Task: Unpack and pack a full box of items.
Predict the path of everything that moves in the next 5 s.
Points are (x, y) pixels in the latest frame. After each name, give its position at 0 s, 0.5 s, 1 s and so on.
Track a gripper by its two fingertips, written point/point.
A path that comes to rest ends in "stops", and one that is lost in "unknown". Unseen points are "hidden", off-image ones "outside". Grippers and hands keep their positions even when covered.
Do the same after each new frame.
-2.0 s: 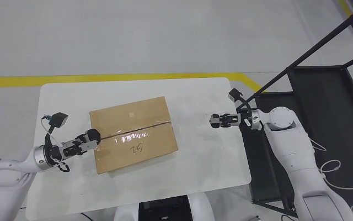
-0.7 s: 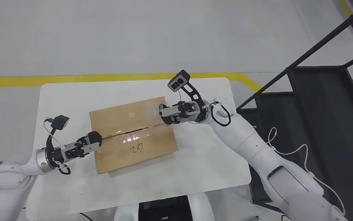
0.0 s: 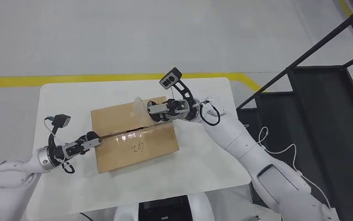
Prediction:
clear tape strip: (141, 111) (146, 110) (147, 110) (134, 113) (127, 120) (126, 123) (126, 124) (126, 126) (123, 128) (118, 131) (114, 133)
robot's left gripper: (102, 135)/(98, 142) (98, 132)/(91, 134) (100, 135)/(97, 135) (101, 135)/(98, 135) (100, 135)/(97, 134) (100, 134)/(96, 133) (101, 135)/(98, 134) (101, 134)/(98, 133) stops
robot's right gripper: (148, 111)/(148, 111) (154, 109)/(153, 109) (152, 108)/(152, 108) (140, 112)/(140, 112) (130, 121)/(130, 121) (126, 127)/(126, 127) (134, 117)/(134, 118) (131, 124)/(131, 125) (126, 127)/(126, 127) (125, 131)/(125, 132) (121, 132)/(121, 134)

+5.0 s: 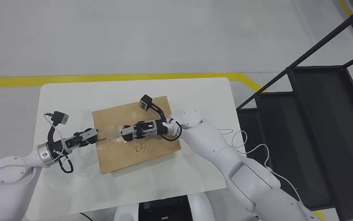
clear tape strip: (114, 133) (110, 133) (109, 133) (121, 130) (134, 128) stops
robot's left gripper: (99, 133)/(96, 131) (94, 128)/(88, 125) (80, 122)/(66, 120) (98, 131)/(87, 134) (123, 129)/(122, 134) (123, 123)/(129, 123) (107, 130)/(113, 131) (93, 132)/(97, 130) (89, 130)/(92, 127) (88, 124)/(69, 124) (93, 128)/(88, 125)
robot's right gripper: (121, 132)/(121, 134) (121, 131)/(119, 133) (111, 133)/(108, 131) (138, 123)/(139, 122) (181, 119)/(178, 119) (189, 123)/(183, 123) (182, 124)/(177, 123) (181, 123)/(175, 122) stops

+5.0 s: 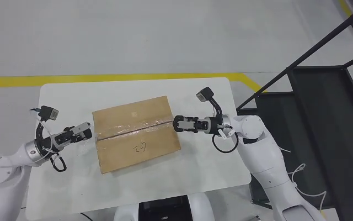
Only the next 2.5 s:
robot's left gripper: (93, 128)/(88, 125) (96, 133)/(93, 129) (97, 132)/(95, 128) (102, 134)/(101, 130) (103, 132)/(102, 126) (88, 125)/(76, 121)
robot's right gripper: (179, 125)/(173, 124) (179, 126)/(173, 124) (180, 126)/(174, 124) (181, 126)/(175, 124) (182, 126)/(177, 125) (199, 113)/(189, 108)

